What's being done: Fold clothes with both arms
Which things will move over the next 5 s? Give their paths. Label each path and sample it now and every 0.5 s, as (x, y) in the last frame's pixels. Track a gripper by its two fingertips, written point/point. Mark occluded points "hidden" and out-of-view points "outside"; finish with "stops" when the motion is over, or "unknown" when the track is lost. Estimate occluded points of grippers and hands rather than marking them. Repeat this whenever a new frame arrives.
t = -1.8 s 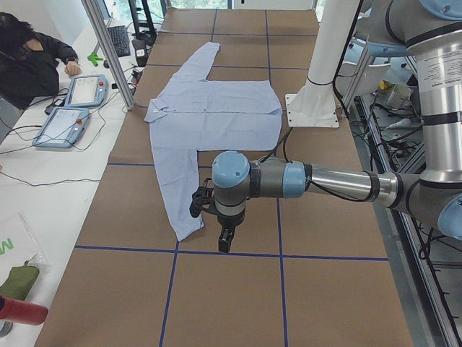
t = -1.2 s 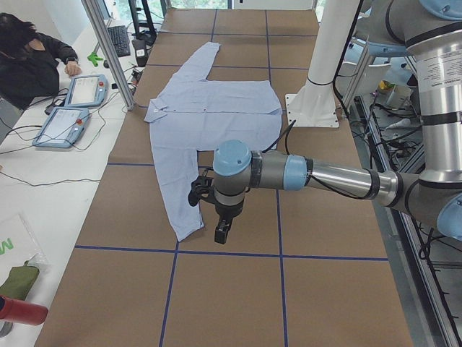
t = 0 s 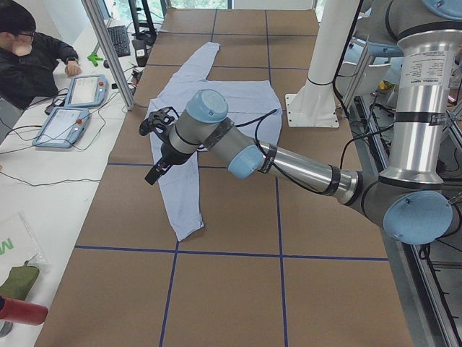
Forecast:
robot's left gripper: (150, 182)/(169, 164) (149, 183)/(168, 165) (150, 183)/(169, 165) (152, 182)/(170, 165) (153, 181)/(172, 164) (157, 180)/(176, 162) (159, 181)/(177, 163) (161, 182)/(179, 164) (163, 184)/(181, 166) stops
robot's right gripper: outside (215, 23)/(215, 17) (213, 38)/(213, 33) (214, 43)/(215, 38) (215, 46)/(216, 41) (216, 48)/(217, 44) (216, 48)/(217, 46) (215, 46)/(215, 46) (203, 45)/(203, 45) (184, 55)/(184, 55) (183, 75)/(183, 74)

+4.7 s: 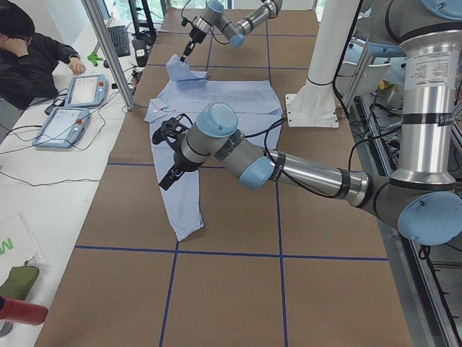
robot's left gripper: (164, 186)/(182, 167) (165, 186)/(182, 168) (166, 188)/(183, 169) (166, 190)/(183, 171) (168, 193)/(185, 174) (161, 201)/(180, 183) (169, 214)/(187, 196) (180, 228)/(194, 210) (192, 232)/(201, 213) (193, 235)/(199, 220) (194, 234)/(198, 223)
robot's right gripper: (182, 64)/(182, 63) (183, 84)/(183, 84) (191, 103)/(191, 102) (195, 111)/(195, 110) (192, 108)/(194, 98) (177, 82)/(182, 72) (185, 42)/(187, 34) (200, 20)/(199, 13) (203, 17)/(201, 10) stops

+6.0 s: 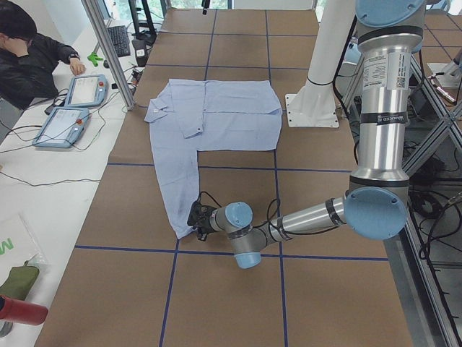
light blue shirt: (203, 131) (203, 128) (206, 124) (208, 120) (211, 117) stops
robot's left gripper: (196, 226)/(196, 226) (192, 200)/(192, 200) (184, 156)/(184, 156) (189, 111)/(189, 111) (199, 86)/(199, 86) (209, 82)/(209, 82) (212, 86)/(215, 80) (214, 91)/(223, 80) (221, 100)/(232, 90) (235, 119)/(242, 105) (259, 135)/(261, 120)
robot's right gripper: (205, 16)/(203, 9) (205, 16)/(204, 9) (205, 16)/(204, 9) (205, 16)/(204, 10) (205, 17)/(205, 10) (205, 17)/(205, 10) (205, 17)/(205, 10) (207, 20)/(206, 13) (223, 38)/(223, 31) (249, 56)/(250, 49) (255, 60)/(257, 53)

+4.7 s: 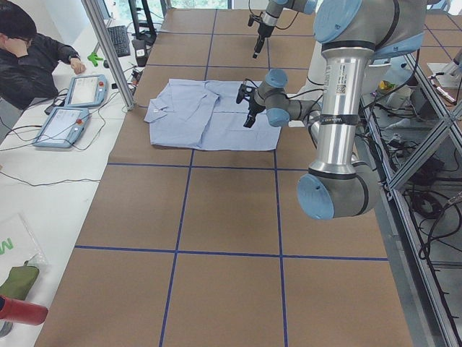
robot's left gripper: (245, 126)/(249, 111) (265, 142)/(266, 127) (268, 149)/(268, 135) (268, 150)/(268, 139) (268, 151)/(268, 141) (268, 151)/(268, 144) (269, 151)/(269, 144) (271, 149)/(271, 147) (271, 145)/(271, 145) (271, 141)/(271, 141) (270, 140)/(270, 139)
robot's right gripper: (254, 59)/(255, 52) (255, 59)/(257, 53) (255, 59)/(256, 53) (255, 59)/(256, 53) (255, 59)/(256, 53) (255, 59)/(256, 53) (255, 59)/(256, 53) (255, 59)/(256, 53) (256, 60)/(257, 53) (257, 65)/(257, 60) (262, 72)/(263, 68)

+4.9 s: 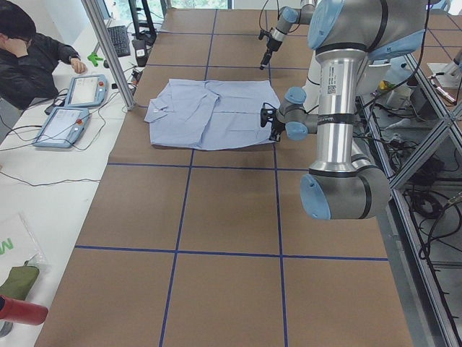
light blue shirt: (213, 115) (213, 115) (213, 115) (213, 115) (213, 115) (213, 114) (215, 113) (227, 110) (226, 112) (221, 115) (217, 117)
robot's left gripper: (270, 140)/(270, 140) (268, 139)/(268, 138) (268, 137)/(268, 137) (268, 137)/(268, 137) (268, 137)/(268, 137) (268, 137)/(268, 137) (269, 129)/(269, 128) (287, 98)/(287, 97) (276, 104)/(276, 104) (241, 114)/(241, 114) (214, 119)/(214, 119)
robot's right gripper: (261, 71)/(262, 66) (265, 76)/(267, 71) (266, 82)/(268, 78) (267, 84)/(269, 81) (269, 85)/(270, 82) (268, 83)/(268, 83) (266, 77)/(266, 77) (275, 52)/(275, 52) (266, 47)/(266, 47) (238, 50)/(238, 50) (208, 61)/(208, 61)

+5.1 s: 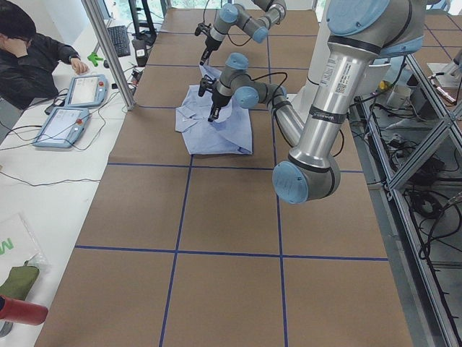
light blue shirt: (217, 117) (214, 118) (212, 118) (211, 119) (210, 119) (209, 119) (209, 119) (209, 119) (210, 121) stops
robot's left gripper: (210, 122)/(210, 121) (194, 139)/(194, 139) (190, 144)/(190, 143) (184, 143)/(184, 143) (180, 146)/(185, 140) (186, 151)/(196, 138) (211, 159)/(219, 144) (226, 158)/(232, 143) (231, 156)/(235, 147) (235, 156)/(237, 151) (237, 161)/(237, 161)
robot's right gripper: (202, 65)/(202, 65) (193, 77)/(193, 77) (192, 79)/(192, 79) (189, 79)/(189, 79) (188, 78)/(190, 74) (190, 72)/(193, 64) stops

